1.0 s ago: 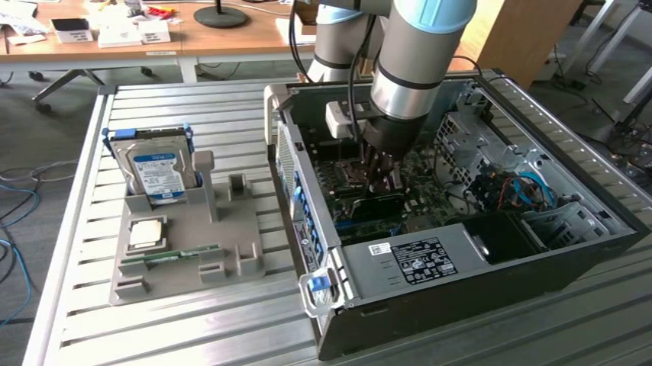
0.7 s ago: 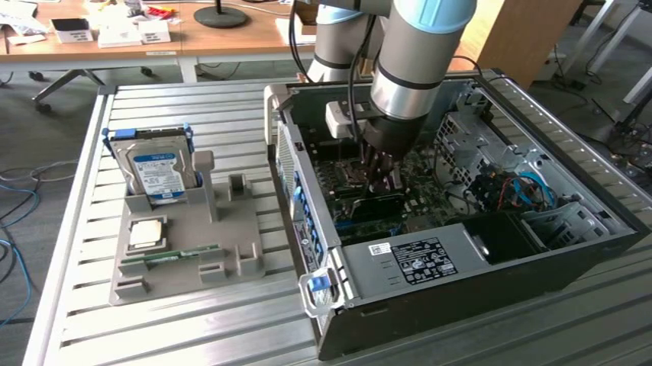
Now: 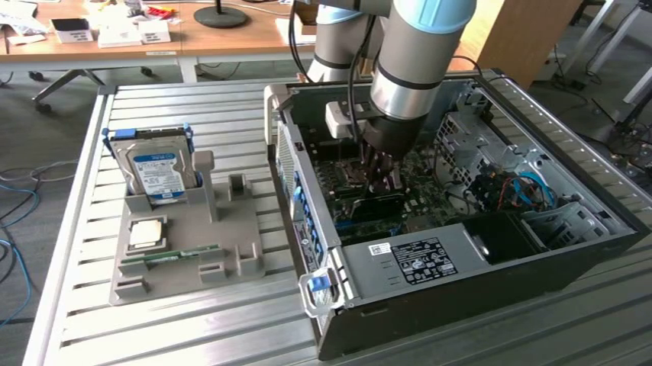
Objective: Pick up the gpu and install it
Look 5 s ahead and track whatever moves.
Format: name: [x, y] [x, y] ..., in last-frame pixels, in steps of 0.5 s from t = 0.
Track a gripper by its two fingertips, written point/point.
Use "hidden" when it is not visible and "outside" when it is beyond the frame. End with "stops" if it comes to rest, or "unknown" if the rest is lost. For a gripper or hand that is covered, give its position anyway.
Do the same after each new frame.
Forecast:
gripper: [368, 196]/[368, 196] [368, 196]/[368, 197] [368, 196]/[368, 197] [368, 196]/[368, 197] [368, 196]/[368, 197] [369, 194]/[369, 194] [370, 190]/[370, 190] [372, 183]/[372, 183] [374, 176]/[374, 176] [376, 169]/[376, 170] [377, 166]/[377, 166]

